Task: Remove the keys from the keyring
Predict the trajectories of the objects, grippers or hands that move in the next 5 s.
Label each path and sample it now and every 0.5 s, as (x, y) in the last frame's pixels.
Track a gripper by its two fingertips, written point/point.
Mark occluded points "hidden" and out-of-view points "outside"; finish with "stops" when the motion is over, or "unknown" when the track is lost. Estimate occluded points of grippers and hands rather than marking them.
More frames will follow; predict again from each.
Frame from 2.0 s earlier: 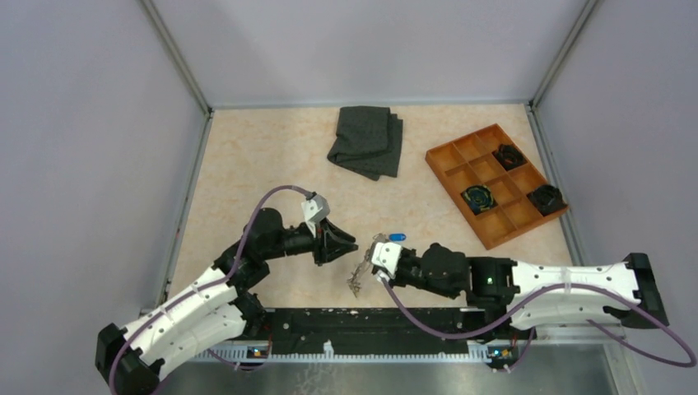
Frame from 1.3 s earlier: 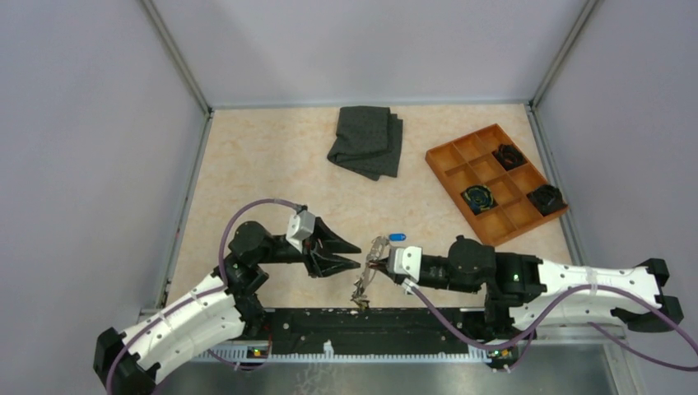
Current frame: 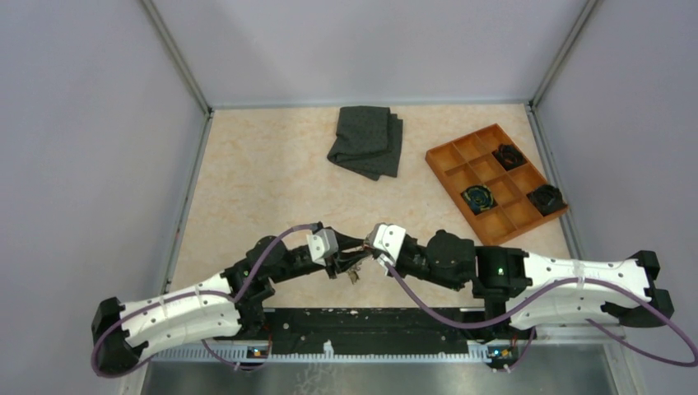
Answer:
metal keyring with keys: (364, 253) (365, 244) (366, 235) (364, 232) (366, 228) (368, 234) (372, 255) (380, 282) (377, 287) (378, 290) (377, 278)
robot's left gripper: (370, 242)/(372, 250) (372, 242)/(372, 242) (367, 229)/(367, 229) (365, 229)/(365, 229) (363, 227)/(363, 227) (366, 234)/(366, 234) (363, 235)/(370, 249) (369, 245)/(371, 261) (374, 250)/(376, 261) (371, 256)/(372, 262) (365, 286)/(363, 293)
robot's right gripper: (365, 246)/(365, 245) (365, 243)/(366, 243) (372, 236)/(372, 236) (366, 238)/(367, 237) (369, 236)/(369, 236) (371, 235)/(372, 234) (374, 257)/(374, 257) (380, 273)/(380, 272) (382, 277)/(382, 276) (383, 276)/(383, 275) (378, 271)/(378, 270)

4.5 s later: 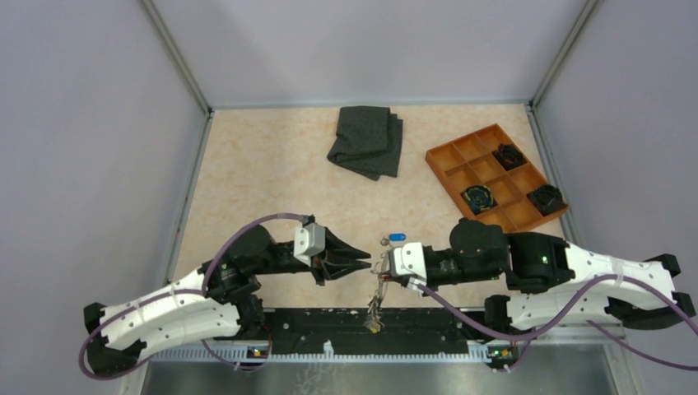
metal keyring with keys: (378, 290) (377, 277) (376, 277) (377, 284) (378, 290) (379, 291) (382, 290) (381, 287) (378, 290) (363, 282) (356, 255)
robot's left gripper: (371, 257)/(371, 263) (365, 286)/(363, 293) (373, 276)/(370, 287) (372, 270)/(369, 286) (376, 272)/(372, 290) (378, 277)/(375, 289) (379, 275)/(375, 290) (380, 272)/(379, 281) (380, 269)/(379, 277) (375, 251)/(376, 273) (357, 238)/(362, 252)
robot's right gripper: (383, 276)/(383, 275) (378, 271)/(378, 270) (376, 272)/(375, 272) (375, 276)/(375, 276) (375, 280)/(375, 279) (375, 279)/(375, 278) (372, 274)/(372, 273) (373, 267)/(373, 266) (374, 261)/(374, 260) (371, 244)/(371, 244) (369, 233)/(369, 233)

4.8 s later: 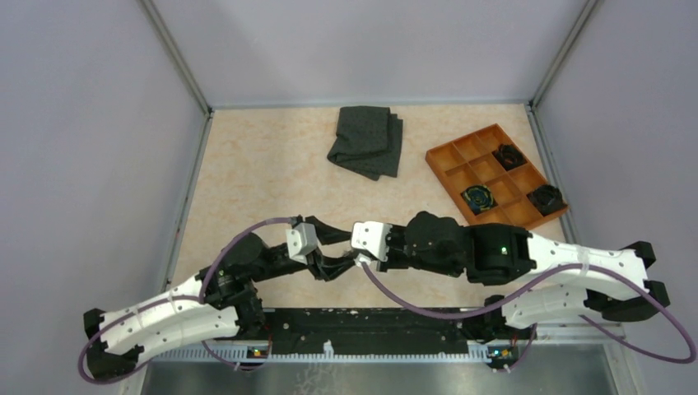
metal keyring with keys: (356, 258) (356, 250) (360, 244) (364, 246) (366, 247) (367, 247) (370, 243) (373, 238) (374, 235) (370, 236) (365, 237)
robot's left gripper: (360, 236)/(365, 257) (361, 240)/(364, 249) (362, 231)/(366, 241) (365, 228)/(368, 235) (366, 229)/(369, 235) (368, 231)/(369, 233) (367, 231)/(367, 231) (366, 233)/(366, 233) (367, 230)/(370, 236) (364, 225)/(367, 232) (361, 220)/(366, 227)
robot's right gripper: (369, 239)/(369, 238) (370, 229)/(370, 229) (369, 226)/(369, 225) (367, 227)/(368, 226) (367, 226)/(368, 226) (369, 226)/(369, 226) (372, 223)/(373, 223) (376, 224)/(377, 223) (372, 218)/(372, 218) stops

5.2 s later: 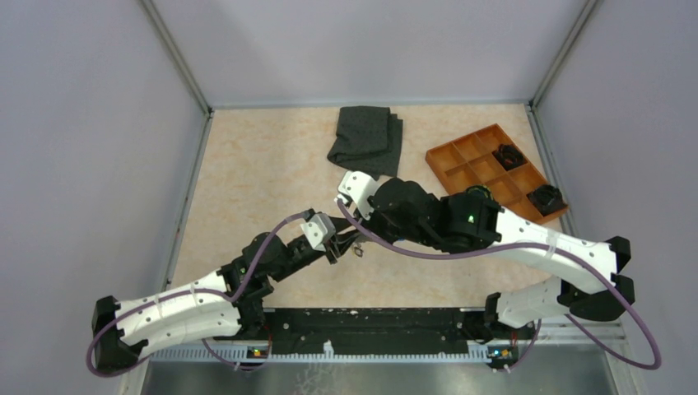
metal keyring with keys: (363, 238) (361, 240) (362, 238) (359, 241) (363, 239) (368, 234) (376, 225) (372, 230) (368, 234) stops

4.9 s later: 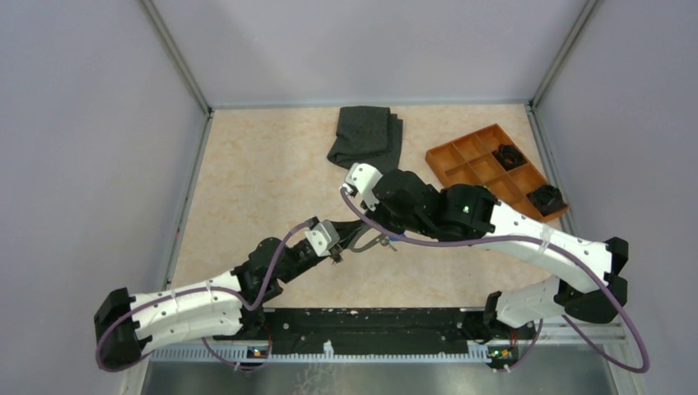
metal keyring with keys: (363, 238) (378, 227) (371, 233) (371, 230) (365, 234) (365, 240) (362, 231) (361, 242) (376, 232) (373, 236) (368, 237)

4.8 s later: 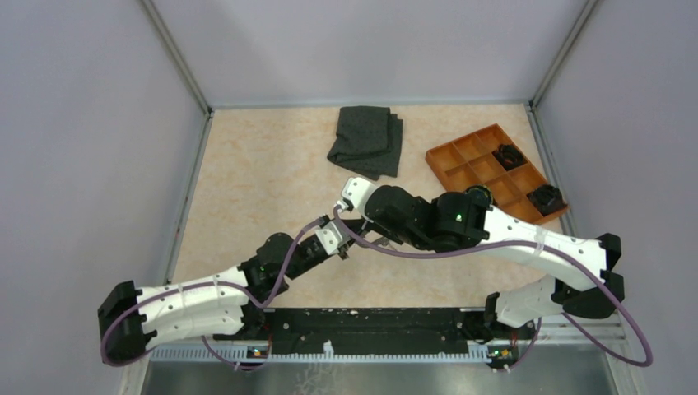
metal keyring with keys: (370, 235) (363, 242) (362, 242) (365, 239) (367, 239) (369, 238) (368, 240) (356, 252) (381, 235) (379, 236) (369, 245)
robot's left gripper: (374, 218)/(374, 218) (373, 221)/(373, 221) (371, 220)/(371, 220) (372, 217)/(372, 217) (374, 218)/(376, 222) (377, 220)/(377, 221) (375, 222)/(375, 222) (374, 236)/(374, 236) (374, 238)/(374, 238) (375, 233)/(375, 233) (377, 230)/(378, 233)

